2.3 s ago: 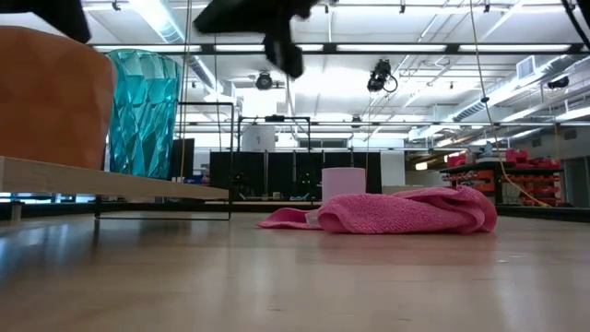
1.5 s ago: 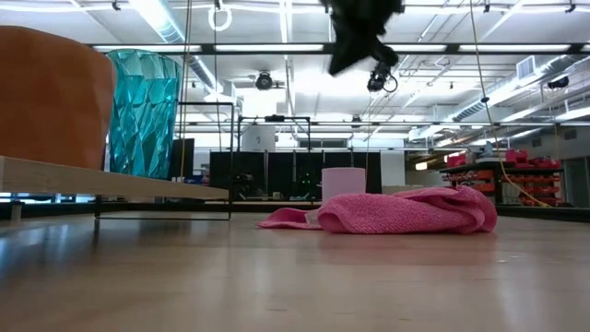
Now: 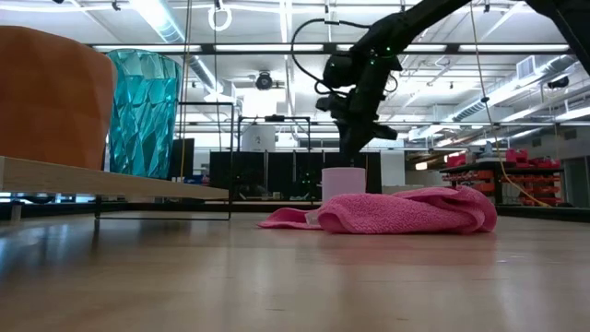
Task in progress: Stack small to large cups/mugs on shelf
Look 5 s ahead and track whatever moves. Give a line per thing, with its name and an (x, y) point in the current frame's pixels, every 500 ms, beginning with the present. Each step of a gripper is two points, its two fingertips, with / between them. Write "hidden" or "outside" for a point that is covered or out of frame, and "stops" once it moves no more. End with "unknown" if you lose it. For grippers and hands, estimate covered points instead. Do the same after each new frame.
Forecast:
pink mug: (344, 192) (344, 192) (344, 192) (346, 190) (350, 191) (353, 192) (354, 192) (355, 114) (356, 56) hidden (406, 129)
right gripper: (347, 159)/(348, 157) (338, 169)/(342, 167) (331, 179)/(337, 176) (328, 181)/(337, 180) (329, 181)/(338, 181) (333, 180)/(340, 179) (337, 177)/(343, 177) (347, 90)/(351, 92) (353, 26)/(358, 30) outside (450, 77)/(437, 78)

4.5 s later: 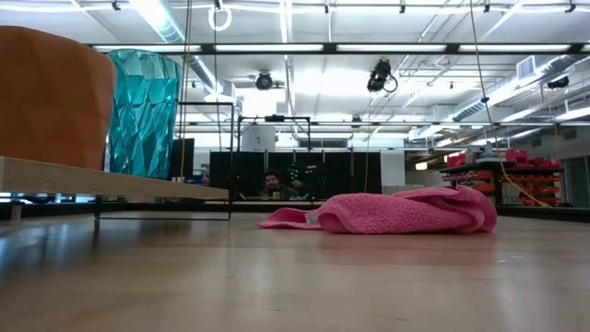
pink mug: hidden (406, 129) (377, 144) (348, 159) (326, 171) (326, 171) (324, 176) (324, 176) (310, 176) (283, 177) (278, 177)
left gripper: outside outside outside outside (270, 8)/(176, 30) (279, 41)/(176, 67) (275, 47)/(170, 70) (273, 58)/(167, 76) (275, 81)/(171, 91) (263, 105)/(162, 102) (251, 125)/(160, 109)
right gripper: outside (450, 77)/(437, 78) (419, 97)/(409, 97) (389, 116)/(382, 115) (365, 131)/(360, 129) (366, 127)/(358, 126) (365, 90)/(350, 84) (378, 68)/(362, 44) (382, 118)/(368, 82) (362, 119)/(353, 83) (359, 120)/(350, 82)

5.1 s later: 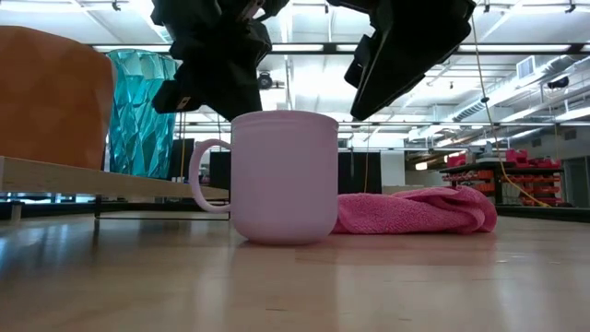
pink mug: (278, 177) (275, 177) (272, 178) (271, 160) (238, 107) (206, 54) (173, 1) hidden hidden hidden hidden
left gripper: (249, 128)/(160, 111) (238, 148)/(156, 122) (236, 148)/(154, 124) (235, 148)/(153, 125) outside outside outside outside outside outside outside
right gripper: (359, 120)/(349, 82) (331, 121)/(336, 85) (330, 124)/(336, 87) (329, 122)/(336, 85) outside outside outside outside outside outside outside

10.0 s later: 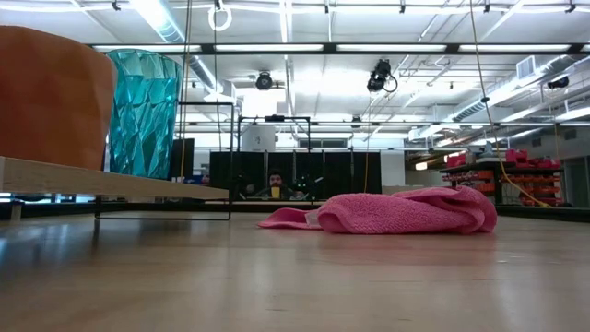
left gripper: outside outside outside outside outside outside outside outside outside (93, 46)/(87, 45) (103, 89)/(97, 89)
right gripper: outside outside outside outside outside outside outside outside outside (468, 45)/(469, 48) (458, 93)/(459, 97)

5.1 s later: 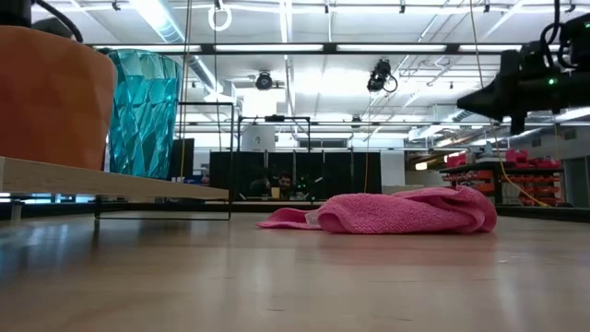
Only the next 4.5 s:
left gripper: (103, 97)/(98, 97) (103, 111)/(98, 111) stops

